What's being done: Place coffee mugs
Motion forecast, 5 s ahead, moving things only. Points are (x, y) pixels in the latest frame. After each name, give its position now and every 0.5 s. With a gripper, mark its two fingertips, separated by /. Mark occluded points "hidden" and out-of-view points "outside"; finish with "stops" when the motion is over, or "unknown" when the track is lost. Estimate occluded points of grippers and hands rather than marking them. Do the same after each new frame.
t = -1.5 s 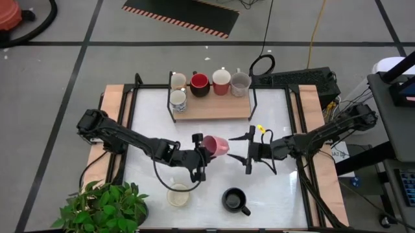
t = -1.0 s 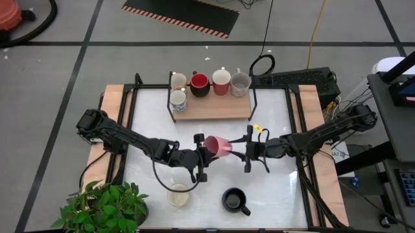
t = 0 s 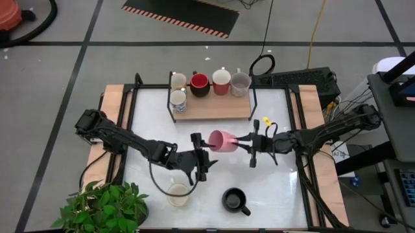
pink mug: (223, 141) (225, 148) (227, 155) (228, 155) (229, 152) (228, 140) (222, 116) (218, 96) hidden hidden hidden
robot's left gripper: (216, 147)/(218, 161) (217, 151)/(216, 163) (219, 164)/(216, 172) (217, 167)/(217, 168) (220, 161)/(220, 162) (225, 154)/(225, 154) (224, 120)/(224, 120) (214, 104)/(214, 104) (205, 113)/(205, 114) (203, 110)/(202, 111) (199, 111)/(198, 112)
robot's right gripper: (232, 141)/(232, 139) (238, 152)/(237, 150) (235, 156)/(234, 155) (235, 150)/(234, 148) (233, 144)/(231, 140) (241, 136)/(241, 128) (253, 130)/(253, 122) (253, 125)/(254, 116) (252, 125)/(254, 116) (252, 127)/(254, 118) (252, 128)/(254, 119)

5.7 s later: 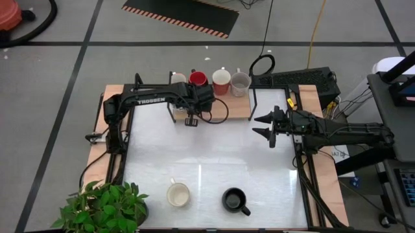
black mug: (235, 201) (235, 201) (235, 201) (235, 201) (235, 201) (235, 201) (235, 201) (236, 198) (234, 183) (228, 156) (221, 145)
robot's left gripper: (197, 109)/(196, 109) (196, 103)/(196, 107) (194, 107)/(195, 116) (192, 130)/(193, 139) (197, 153)/(198, 163) (214, 176)/(212, 186) (227, 194)/(221, 202) (231, 196)/(224, 202) (229, 189)/(227, 191) (227, 167)/(226, 169) (218, 157)/(218, 158)
robot's right gripper: (252, 128)/(254, 119) (252, 128)/(254, 119) (252, 128)/(254, 120) (252, 128)/(254, 120) (254, 135)/(252, 126) (253, 140)/(252, 132) (251, 143)/(249, 135) stops

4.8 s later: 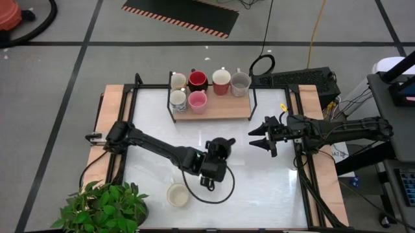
black mug: (221, 149) (221, 139) (221, 128) (220, 116) (219, 105) stops
robot's left gripper: (219, 161)/(219, 162) (221, 153)/(221, 154) (225, 131)/(226, 132) (224, 117)/(224, 118) (222, 114)/(223, 115) (221, 111)/(223, 113) (219, 104)/(221, 108) (225, 110)/(226, 115) (219, 133)/(220, 139) (211, 133)/(213, 138) (204, 126)/(206, 132)
robot's right gripper: (249, 142)/(248, 134) (246, 145)/(246, 135) (240, 143)/(241, 132) (240, 143)/(241, 132) (240, 143)/(241, 132) (240, 143)/(241, 132) (240, 143)/(241, 132) (242, 136)/(245, 126) (229, 122)/(229, 120) (225, 110)/(225, 110) (226, 105)/(226, 105)

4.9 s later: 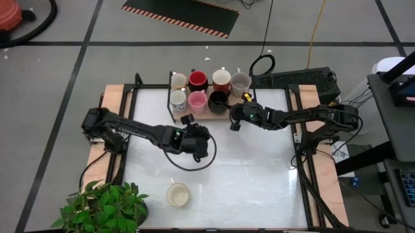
cream mug: (178, 194) (178, 194) (178, 194) hidden hidden (178, 194) (178, 194) (178, 194) (179, 192) (182, 189) (190, 180)
robot's left gripper: (204, 128)/(206, 133) (206, 127)/(207, 133) (207, 144)/(207, 150) (204, 158)/(203, 164) (196, 174)/(195, 185) (186, 190)/(183, 204) (175, 201)/(172, 216) (176, 200)/(171, 215) (178, 197)/(173, 211) (177, 202)/(175, 205) (189, 188)/(188, 189)
robot's right gripper: (226, 106)/(226, 106) (226, 106)/(226, 106) (229, 106)/(229, 106) (231, 126)/(231, 126) (231, 148)/(231, 148) (234, 166)/(234, 166) (236, 175)/(236, 175) (237, 177)/(237, 177) (237, 177)/(237, 177) (237, 175)/(237, 175) (235, 170)/(235, 170)

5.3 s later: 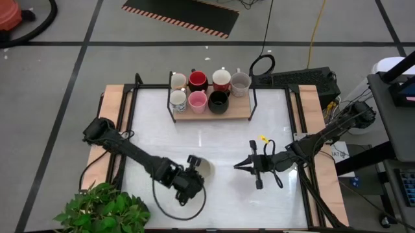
cream mug: (200, 169) (207, 161) (207, 166) (204, 172) (206, 172) (210, 169) (214, 158) (229, 128) (241, 110) (240, 103) (240, 103)
robot's left gripper: (200, 179)/(199, 180) (209, 170)/(209, 171) (204, 178)/(203, 179) (204, 182)/(204, 183) (208, 181)/(207, 184) (212, 176)/(211, 182) (205, 157)/(207, 172) (191, 137)/(196, 152) (193, 126)/(197, 140) stops
robot's right gripper: (234, 167)/(234, 166) (219, 173)/(219, 168) (211, 181)/(209, 175) (211, 182)/(209, 176) (213, 184)/(211, 180) (214, 185)/(213, 183) (217, 177)/(217, 177) (230, 136)/(230, 136) (240, 119)/(240, 119) (241, 114)/(241, 113) (241, 110)/(241, 110)

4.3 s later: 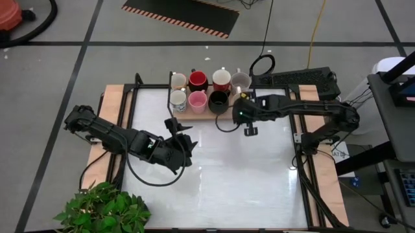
robot's left gripper: (193, 127)/(197, 141) (193, 127)/(197, 142) (193, 127)/(197, 142) (192, 127)/(197, 142) (194, 124)/(198, 138) (195, 124)/(197, 131) (184, 124)/(185, 130) (175, 128)/(175, 130) (173, 127)/(173, 127) (171, 122)/(171, 122) (168, 121)/(168, 121)
robot's right gripper: (240, 113)/(240, 113) (242, 112)/(241, 111) (240, 109)/(239, 108) (239, 109)/(238, 105) (242, 108)/(242, 102) (242, 116)/(242, 110) (243, 129)/(243, 123) (245, 129)/(245, 129) (246, 131)/(246, 131) (248, 128)/(248, 128) (251, 132)/(251, 132)

